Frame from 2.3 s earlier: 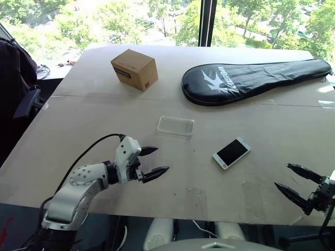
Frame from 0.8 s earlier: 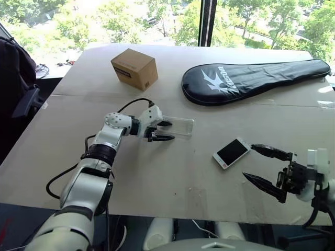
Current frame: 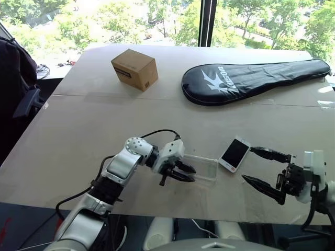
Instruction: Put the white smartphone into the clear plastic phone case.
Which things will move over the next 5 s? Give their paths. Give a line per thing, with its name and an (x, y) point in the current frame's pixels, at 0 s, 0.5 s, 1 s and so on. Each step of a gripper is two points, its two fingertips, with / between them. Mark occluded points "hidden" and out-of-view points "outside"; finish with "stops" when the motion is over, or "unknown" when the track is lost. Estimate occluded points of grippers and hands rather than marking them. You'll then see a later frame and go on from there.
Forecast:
white smartphone: (234, 154) (236, 156) (237, 157) (239, 159) (237, 165) (234, 166) (235, 165) (232, 159) (223, 161) (215, 169) (213, 173)
left gripper: (196, 172)/(195, 180) (194, 159)/(194, 177) (191, 147)/(192, 170) (188, 135)/(191, 162) (191, 136)/(193, 163) (192, 137)/(193, 165) (193, 138)/(193, 166) (193, 141)/(193, 157) (195, 145)/(194, 150) (199, 154)/(198, 156) (200, 163)/(199, 165)
right gripper: (250, 149)/(241, 175) (246, 147)/(240, 171) (242, 144)/(237, 165) (238, 142)/(235, 159) (246, 157)/(239, 175) (242, 158)/(228, 175) (241, 159)/(227, 173) (236, 151)/(226, 168) (225, 151)/(221, 172) (216, 158)/(215, 181) (214, 161)/(212, 184)

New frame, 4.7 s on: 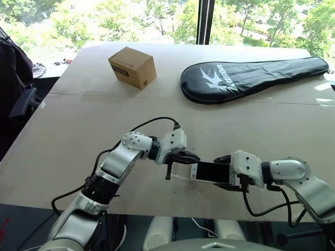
white smartphone: (213, 173) (213, 173) (215, 174) (215, 174) (215, 174) (215, 174) (215, 174) (212, 174) (206, 173) (200, 171) (199, 170)
left gripper: (200, 159)/(199, 162) (200, 165)/(199, 168) (199, 165)/(198, 168) (186, 162)/(185, 165) (170, 158)/(169, 161) (175, 161)/(174, 164) (175, 160)/(174, 163) (177, 162)/(176, 164) (179, 164)/(178, 167) (181, 166)/(180, 169) (183, 163)/(182, 166)
right gripper: (214, 161)/(213, 184) (214, 162)/(212, 184) (233, 161)/(229, 185) (236, 171)/(235, 183) (236, 176)/(237, 179) (240, 178)/(241, 181) (244, 180)/(245, 183) (237, 178)/(237, 180) (230, 176)/(230, 179) (222, 174)/(223, 177) (222, 174)/(222, 177)

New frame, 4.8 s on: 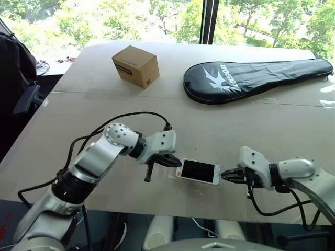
clear plastic phone case: (195, 170) (200, 169) (206, 167) (210, 164) (210, 164) (210, 164) (206, 164) (204, 165) (204, 166) (205, 168) (205, 170)
white smartphone: (198, 171) (202, 169) (206, 166) (210, 163) (210, 163) (210, 163) (206, 163) (204, 164) (204, 166) (205, 167) (205, 169)
left gripper: (182, 164)/(181, 166) (183, 162)/(182, 165) (185, 162)/(184, 164) (190, 158)/(189, 160) (196, 158)/(195, 160) (198, 160)/(197, 163) (196, 163)/(195, 165) (194, 165)/(193, 168) stops
right gripper: (220, 174)/(221, 177) (223, 173)/(224, 176) (227, 170)/(227, 174) (234, 161)/(235, 164) (235, 159)/(235, 162) (229, 163)/(230, 166) (223, 164)/(224, 167) (220, 165)/(221, 168) stops

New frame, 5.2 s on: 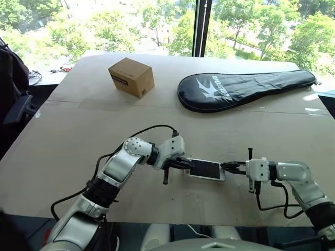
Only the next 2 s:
right gripper: (220, 165)/(220, 167) (221, 170)/(222, 173) (219, 178)/(219, 181) (218, 178)/(219, 181) (218, 175)/(218, 178)

